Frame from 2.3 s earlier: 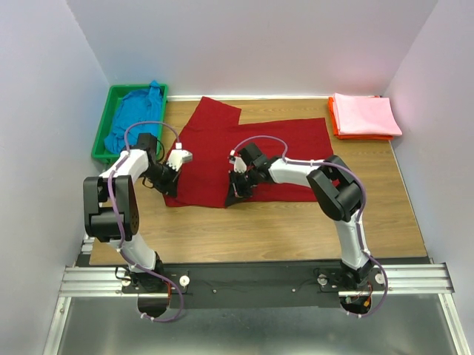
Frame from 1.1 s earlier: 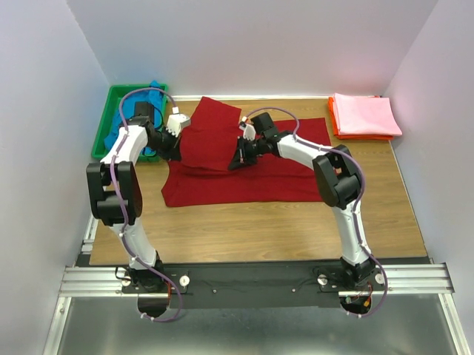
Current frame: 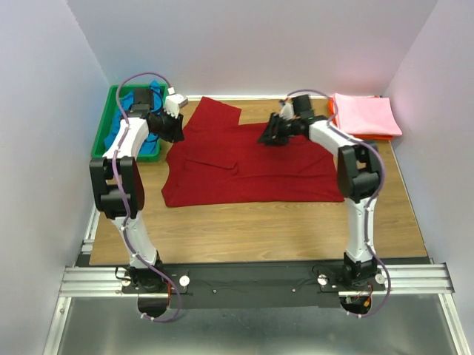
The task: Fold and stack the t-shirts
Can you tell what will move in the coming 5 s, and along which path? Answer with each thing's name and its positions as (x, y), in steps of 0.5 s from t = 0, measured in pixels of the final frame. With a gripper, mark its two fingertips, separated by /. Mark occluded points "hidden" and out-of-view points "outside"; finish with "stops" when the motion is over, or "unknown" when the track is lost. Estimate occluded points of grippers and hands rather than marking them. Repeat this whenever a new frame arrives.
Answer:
dark red t-shirt: (247, 159) (247, 159) (247, 159) (247, 159) (247, 159) (247, 162) (246, 169) (245, 177) (245, 181) stops
robot's left gripper: (181, 137)/(185, 139) (202, 165)/(206, 168) (203, 166)/(207, 169) (208, 157)/(212, 160) (210, 139)/(215, 142) (196, 170)/(202, 175) (187, 190)/(191, 196) (180, 199)/(184, 206) (174, 196)/(178, 202) (174, 185)/(180, 192) (183, 118)/(191, 124)
robot's right gripper: (256, 142)/(264, 145) (295, 176)/(301, 174) (304, 188)/(309, 186) (305, 188)/(309, 186) (305, 186)/(310, 184) (313, 181)/(319, 178) (313, 195)/(318, 191) (309, 207)/(318, 199) (314, 201)/(320, 195) (313, 194)/(324, 186) (319, 141)/(330, 134)

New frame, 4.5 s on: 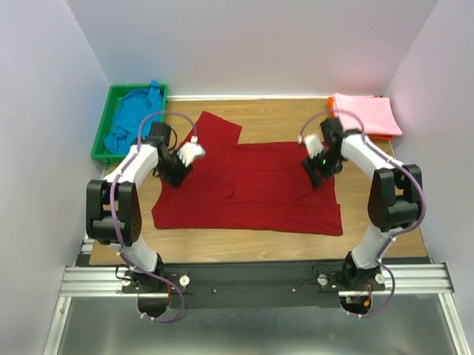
robot's left gripper: (175, 178)/(181, 186) (184, 117)/(192, 123) (189, 123)/(198, 127) (190, 126)/(199, 130) (188, 129)/(195, 131) (193, 129)/(193, 129) (193, 129)/(193, 129) (188, 122)/(196, 125) (192, 129)/(197, 131) (192, 128)/(192, 128) (188, 137)/(188, 137)
robot's right gripper: (313, 187)/(325, 178) (318, 141)/(329, 134) (318, 144)/(327, 137) (320, 146)/(325, 141) (321, 145)/(323, 143) (321, 144)/(321, 144) (322, 144)/(322, 144) (322, 144)/(322, 144) (322, 144)/(322, 144) (325, 142)/(325, 142) (332, 148)/(332, 148)

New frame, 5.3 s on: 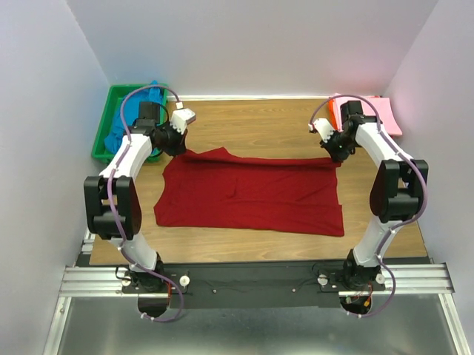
dark red t-shirt: (249, 193) (249, 195) (249, 197) (249, 197) (249, 198) (249, 198) (249, 198) (249, 199) stops
robot's left gripper: (185, 151)/(185, 151) (184, 177)/(184, 177) (183, 171)/(183, 171) (181, 161)/(181, 161) (181, 181)/(181, 181) (180, 165)/(180, 165) (178, 184)/(178, 184) (175, 169)/(175, 169) (173, 161)/(173, 161) (175, 191)/(175, 191) (175, 188)/(175, 188)
robot's right gripper: (334, 161)/(334, 161) (333, 180)/(333, 180) (333, 175)/(333, 175) (337, 170)/(337, 170) (334, 186)/(334, 186) (335, 173)/(335, 173) (334, 190)/(334, 190) (334, 176)/(334, 176) (336, 174)/(336, 174) (336, 194)/(336, 194) (337, 188)/(337, 188)

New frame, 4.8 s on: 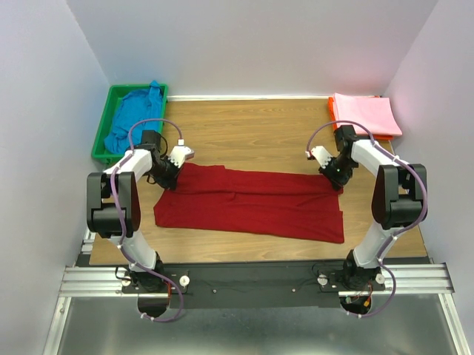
robot's left gripper: (175, 189)/(175, 189) (175, 188)/(175, 188) (170, 162)/(176, 167) (175, 156)/(182, 162) (175, 164)/(183, 169) stops
robot's right gripper: (336, 189)/(336, 189) (337, 188)/(337, 188) (333, 175)/(337, 169) (330, 190)/(332, 187) (328, 197)/(334, 190) (306, 170)/(312, 164) (242, 158)/(247, 157) (221, 164)/(228, 164) (218, 167)/(221, 167) stops

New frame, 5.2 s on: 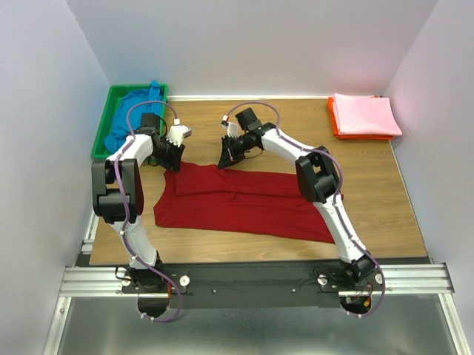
robot's left gripper: (174, 167)/(180, 170) (175, 168)/(179, 170) (176, 168)/(176, 168) (172, 179)/(172, 179) (172, 207)/(172, 207) (172, 216)/(172, 216) (174, 203)/(174, 204) (174, 196)/(177, 201) (215, 177)/(217, 184) (233, 201)/(234, 206) (220, 185)/(222, 192)
robot's right gripper: (217, 168)/(218, 168) (218, 169)/(219, 169) (220, 171)/(220, 171) (219, 181)/(219, 181) (225, 197)/(225, 197) (227, 212)/(227, 212) (228, 205)/(228, 205) (227, 197)/(233, 193) (297, 178)/(301, 176) (312, 202)/(316, 200) (311, 185)/(315, 182)

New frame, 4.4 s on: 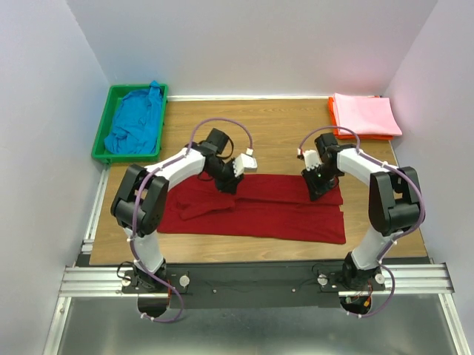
dark red t-shirt: (250, 206) (250, 207) (250, 208) (249, 201) (241, 187) (241, 188) (242, 185) (245, 179) (247, 172) (251, 166) (251, 166)
robot's left gripper: (234, 189)/(235, 194) (227, 194)/(229, 201) (194, 188)/(198, 194) (203, 156)/(206, 159) (210, 118)/(216, 123) (214, 154)/(218, 156) (232, 138)/(238, 143) (215, 154)/(220, 162) (217, 169)/(222, 175) (222, 154)/(227, 159) (212, 118)/(224, 137)
robot's right gripper: (311, 200)/(315, 198) (313, 196)/(317, 194) (310, 189)/(314, 186) (302, 214)/(306, 208) (279, 210)/(282, 204) (273, 221)/(276, 216) (256, 224)/(260, 216) (261, 192)/(268, 184) (270, 175)/(278, 169) (274, 155)/(282, 150) (274, 128)/(289, 115)

